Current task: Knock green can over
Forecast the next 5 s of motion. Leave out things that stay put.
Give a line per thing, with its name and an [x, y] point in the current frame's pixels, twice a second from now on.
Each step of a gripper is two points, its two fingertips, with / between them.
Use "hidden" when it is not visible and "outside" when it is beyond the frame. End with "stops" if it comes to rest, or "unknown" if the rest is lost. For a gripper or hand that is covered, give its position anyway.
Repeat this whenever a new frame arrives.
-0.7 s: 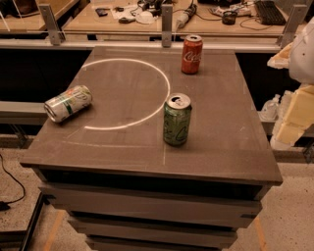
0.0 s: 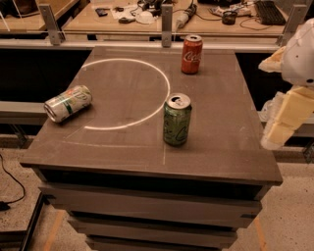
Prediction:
green soda can: [177, 120] [177, 120] [177, 120] [177, 120] [177, 120] [176, 121] [176, 121] [173, 121] [170, 118] [166, 109] [164, 98]
robot gripper: [267, 144]/[260, 66] [229, 144]/[225, 74] [203, 142]/[199, 79] [182, 139]/[179, 81] [172, 135]/[169, 86] [166, 132]/[164, 92] [161, 128]/[159, 98] [158, 124]/[157, 100] [155, 119]/[154, 99] [149, 112]/[149, 91] [144, 104]/[144, 84]

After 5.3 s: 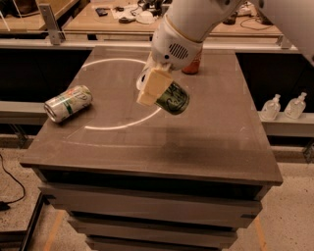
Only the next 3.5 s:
green soda can: [163, 92] [174, 89] [186, 92] [194, 106] [189, 125] [190, 127] [193, 132] [195, 136]
robot gripper: [143, 101]/[142, 81] [155, 102]/[153, 81] [169, 106]/[166, 85] [181, 120]/[178, 90] [188, 139]/[183, 85] [188, 140]/[182, 82] [190, 137]/[184, 79] [192, 134]/[187, 77]

